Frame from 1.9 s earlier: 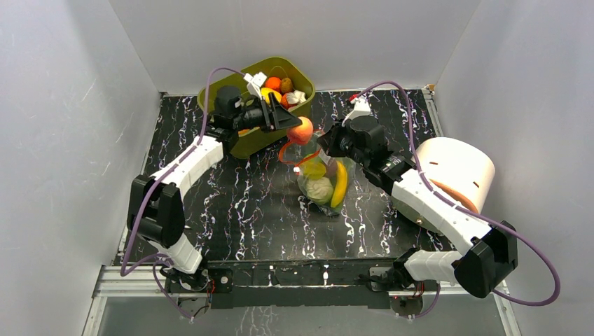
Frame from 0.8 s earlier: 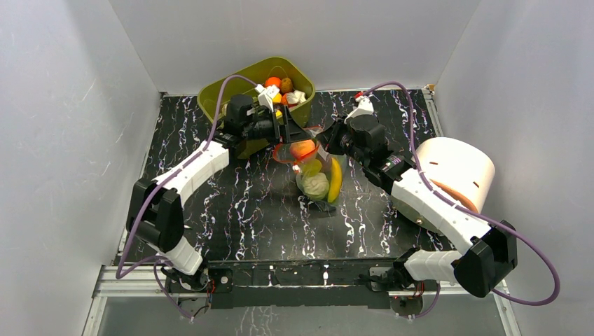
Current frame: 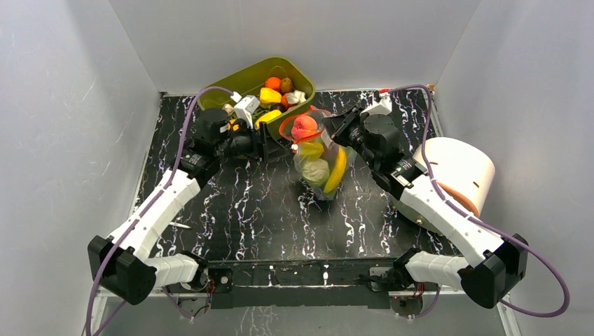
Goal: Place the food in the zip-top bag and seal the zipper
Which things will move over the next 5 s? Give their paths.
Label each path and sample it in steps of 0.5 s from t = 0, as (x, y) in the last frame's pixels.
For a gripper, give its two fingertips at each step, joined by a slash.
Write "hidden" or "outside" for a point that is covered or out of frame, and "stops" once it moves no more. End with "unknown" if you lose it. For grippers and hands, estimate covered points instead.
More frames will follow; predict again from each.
peach: (304, 128) (301, 128) (305, 130) (305, 131) (314, 142) (311, 151) (310, 153) (312, 155) (333, 172) (340, 181) (340, 183)
clear zip-top bag with red zipper: (316, 154) (314, 152) (317, 154) (317, 155) (301, 164) (301, 174) (300, 177) (298, 178) (310, 184) (313, 189) (313, 191)
yellow banana: (337, 171) (334, 169) (335, 172) (333, 173) (297, 190) (305, 201) (304, 204) (295, 203) (298, 204) (301, 210) (301, 215)
pale green cabbage: (316, 172) (312, 170) (313, 172) (313, 173) (287, 177) (292, 191) (291, 193) (287, 187) (294, 184) (297, 190) (296, 194)
yellow starfruit: (312, 150) (310, 150) (311, 152) (311, 153) (302, 160) (305, 171) (305, 174) (305, 176) (312, 183) (315, 190) (315, 193)
robot's left gripper: (280, 149)/(288, 152) (292, 149)/(297, 151) (296, 145)/(300, 146) (301, 150)/(301, 150) (293, 154)/(293, 154) (294, 165)/(294, 165) (293, 167)/(293, 167) (289, 158)/(292, 169) (283, 151)/(291, 165) (298, 166)/(299, 172) (302, 173)/(302, 173)
robot's right gripper: (324, 119)/(324, 119) (324, 118)/(324, 118) (324, 122)/(324, 122) (325, 124)/(325, 124) (336, 137)/(345, 136) (308, 165)/(313, 155) (298, 172)/(302, 158) (295, 169)/(295, 169) (300, 164)/(300, 164) (299, 175)/(299, 175) (299, 181)/(299, 181)

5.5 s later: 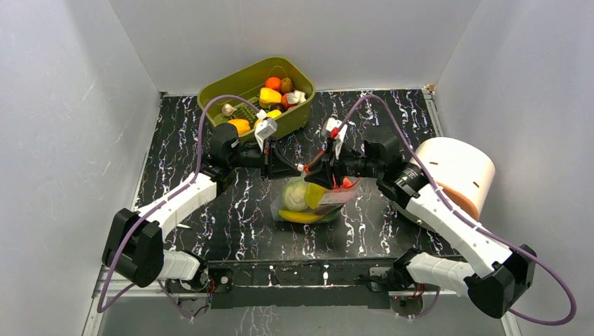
peach: (342, 185) (339, 189) (337, 192) (338, 194) (338, 196) (339, 196) (338, 197) stops
yellow banana: (302, 217) (300, 218) (300, 219) (299, 220) (299, 220) (299, 220) (297, 219) (294, 217) (287, 216) (298, 217) (296, 220)
pale green cabbage: (297, 196) (296, 198) (295, 199) (294, 200) (294, 200) (294, 200) (293, 200) (290, 198) (284, 197) (293, 198) (291, 201)
yellow starfruit: (316, 194) (314, 195) (313, 196) (313, 198) (313, 198) (313, 197) (313, 197) (309, 196) (302, 194) (310, 195) (308, 196)
green cucumber: (327, 215) (325, 216) (324, 217) (324, 218) (324, 218) (324, 218) (323, 218) (320, 218) (314, 218) (324, 219) (323, 220)
robot's left gripper: (301, 174)/(301, 174) (299, 174)/(299, 174) (299, 175)/(299, 175) (297, 176)/(297, 176) (295, 177)/(295, 177) (294, 177)/(294, 177) (296, 171)/(295, 183) (297, 177)/(297, 178) (292, 172)/(292, 172) (284, 170)/(284, 170) (287, 166)/(289, 182)

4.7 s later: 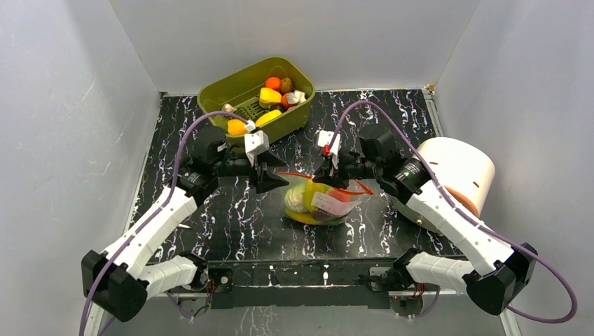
peach: (338, 197) (332, 198) (327, 194) (320, 190) (314, 186) (315, 186) (317, 187) (320, 188) (324, 182) (329, 172) (334, 164)
clear zip-top bag with red zipper: (321, 198) (312, 199) (309, 197) (300, 194) (294, 192) (295, 194) (301, 197) (307, 200) (312, 197) (314, 188) (316, 182)
yellow banana: (303, 217) (293, 221) (288, 214) (284, 214) (282, 213) (289, 217) (298, 220) (307, 223) (312, 218) (316, 204) (319, 195)
pale green cabbage: (297, 199) (288, 202) (283, 196) (277, 195) (273, 195) (276, 200) (281, 204) (287, 208) (292, 204) (296, 194) (300, 186)
yellow starfruit: (314, 195) (305, 196) (301, 192) (295, 189) (289, 188) (291, 189) (295, 191) (299, 193) (304, 187) (308, 178) (311, 172)
dark purple fruit: (322, 212) (314, 214) (309, 210) (304, 207) (300, 204) (302, 206) (306, 209) (310, 211) (313, 204) (318, 190) (322, 181)
green cucumber: (328, 219) (321, 221) (317, 217) (313, 214) (311, 211) (316, 212) (324, 212) (331, 212) (334, 210) (329, 207) (326, 206)
robot's left gripper: (287, 166)/(289, 181) (297, 166)/(296, 182) (296, 172)/(296, 172) (286, 166)/(286, 166) (277, 167)/(277, 167) (273, 167)/(273, 167) (273, 169)/(273, 169) (281, 178)/(283, 181) (263, 145)/(283, 158) (256, 142)/(278, 152) (245, 135)/(270, 139)
robot's right gripper: (312, 178)/(312, 178) (306, 179)/(306, 178) (302, 175)/(302, 174) (306, 171)/(306, 170) (319, 173)/(320, 172) (340, 171)/(340, 170) (346, 169)/(347, 168) (342, 175)/(343, 175) (343, 158)/(344, 157) (348, 145)/(352, 144) (340, 135)/(368, 129)

